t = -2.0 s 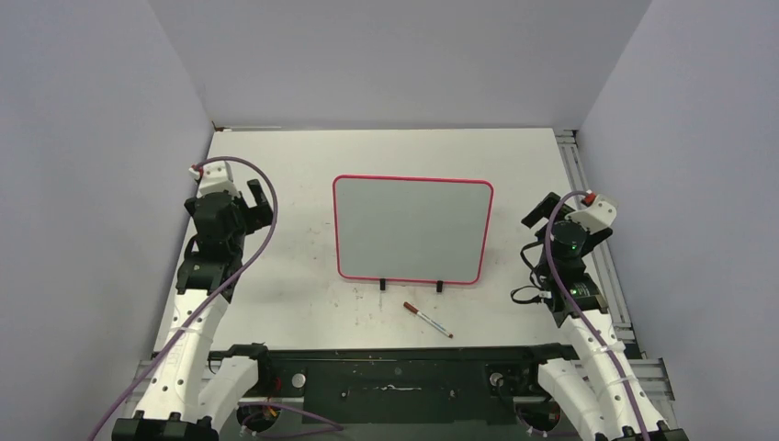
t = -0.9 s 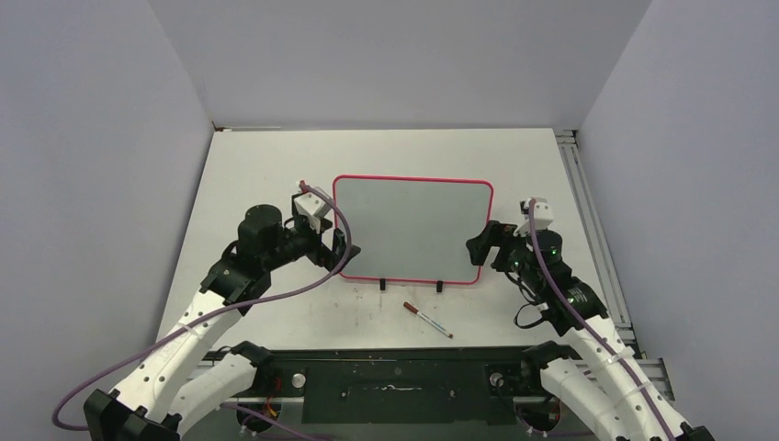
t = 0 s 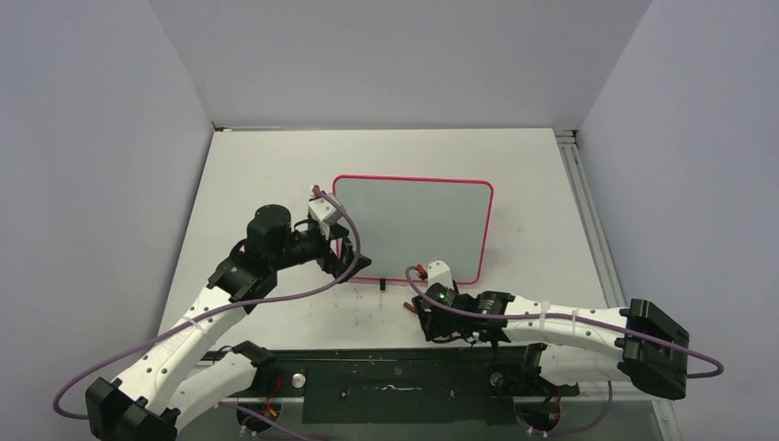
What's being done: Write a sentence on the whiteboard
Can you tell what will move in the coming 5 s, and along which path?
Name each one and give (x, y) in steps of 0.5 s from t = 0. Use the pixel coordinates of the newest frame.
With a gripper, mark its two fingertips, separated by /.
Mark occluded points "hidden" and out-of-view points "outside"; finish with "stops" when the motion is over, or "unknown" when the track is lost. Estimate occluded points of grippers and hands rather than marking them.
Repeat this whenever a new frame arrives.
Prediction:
white marker pen: (432, 323) (432, 323) (423, 312) (415, 315) (412, 320) (412, 318) (407, 269) (404, 278) (405, 286) stops
red marker cap: (410, 307) (410, 307) (408, 293) (395, 302) (389, 311) (387, 318) (382, 280) (380, 286) hidden hidden hidden
robot's left gripper: (349, 231)/(371, 259) (354, 235)/(375, 264) (363, 252)/(379, 287) (373, 281)/(383, 325) (377, 299)/(381, 329) (378, 319)/(378, 323) (367, 287)/(369, 291) (374, 294)/(375, 298) (377, 302)/(377, 307) stops
robot's right gripper: (424, 326)/(443, 317) (431, 328)/(442, 322) (423, 317)/(428, 315) (407, 308)/(410, 306) (407, 321)/(409, 318) (406, 320)/(408, 318) (402, 294)/(419, 281) (398, 287)/(413, 276) (387, 304)/(395, 295) stops

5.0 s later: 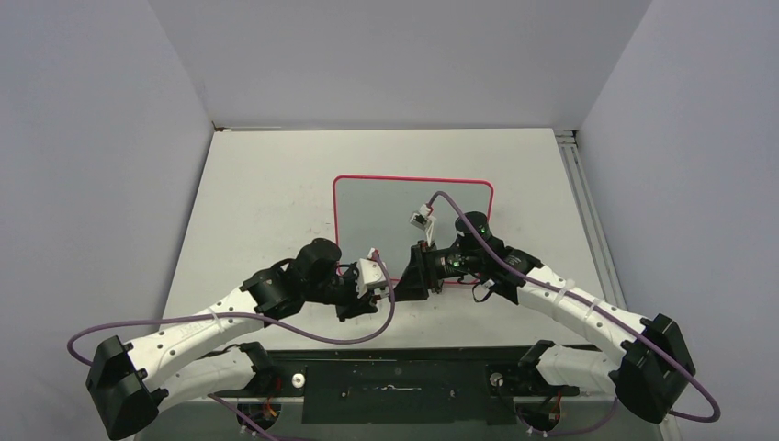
white marker pen: (407, 286) (407, 287) (408, 287) (407, 285) (411, 282) (420, 274) (428, 251) (430, 233) (434, 229) (435, 230) (428, 234)
red marker cap: hidden hidden hidden hidden (382, 286) (373, 279) (354, 262) hidden hidden (338, 289) (335, 289)
robot's left gripper: (377, 304)/(377, 308) (377, 305)/(378, 309) (377, 307)/(378, 311) (377, 303)/(378, 307) (385, 289)/(386, 294) (372, 290)/(374, 294) (354, 267)/(357, 270) (325, 283)/(329, 282) (323, 298)/(327, 297) (324, 292)/(337, 290) (308, 280)/(333, 276)
robot's right gripper: (390, 298)/(395, 292) (389, 300)/(394, 294) (390, 302)/(393, 298) (393, 297)/(395, 294) (405, 285)/(406, 282) (420, 283)/(422, 280) (429, 254)/(432, 251) (429, 233)/(433, 230) (434, 235)/(439, 233) (435, 235)/(440, 232) (428, 240)/(432, 236)

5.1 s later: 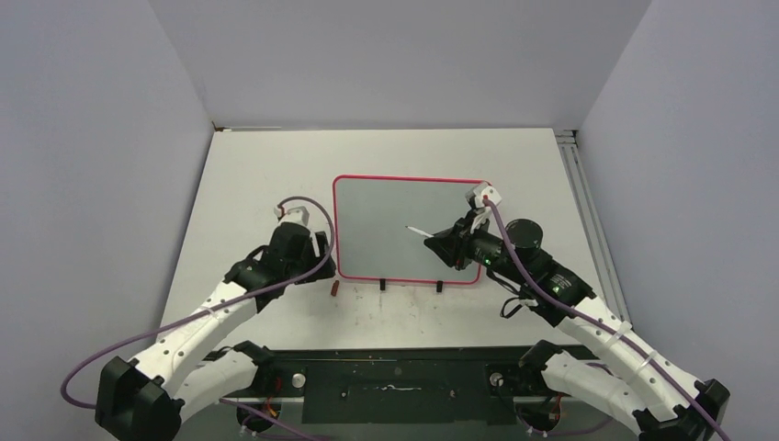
white marker pen: (427, 235) (414, 233) (395, 234) (377, 227) (363, 217) (357, 212) (357, 210) (358, 206) (358, 208) (358, 214) (359, 221)
robot's left gripper: (306, 270)/(332, 265) (300, 217)/(325, 217) (305, 186)/(325, 191) (311, 193)/(326, 199) (319, 196)/(331, 201) (337, 206)/(342, 208) stops
robot's right gripper: (426, 241)/(430, 237) (414, 239)/(418, 236) (393, 239)/(398, 236) (363, 233)/(368, 229) (355, 218)/(360, 215) (358, 214)/(363, 211) (354, 212)/(359, 209) (355, 208)/(360, 206) (355, 210)/(361, 207) (355, 212)/(361, 210) (356, 221)/(362, 219)

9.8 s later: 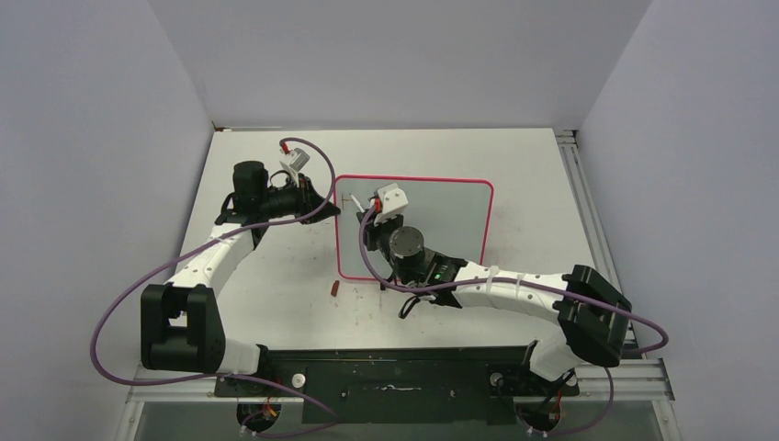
robot's right gripper: (360, 213)/(366, 210) (361, 213)/(367, 211) (362, 217)/(367, 215) (362, 229)/(368, 226) (361, 231)/(367, 228) (364, 225)/(369, 223) stops

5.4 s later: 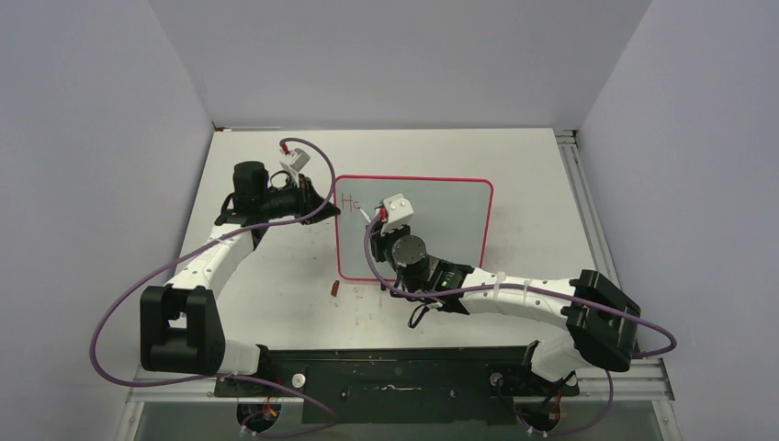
robot's right gripper: (370, 225)/(376, 223) (371, 224)/(377, 221) (369, 219)/(375, 217) (371, 218)/(377, 215) (373, 217)/(379, 215) (373, 229)/(379, 227) (371, 245)/(376, 242) (372, 228)/(378, 225) (372, 217)/(378, 215) (373, 216)/(379, 214) (381, 219)/(387, 217)

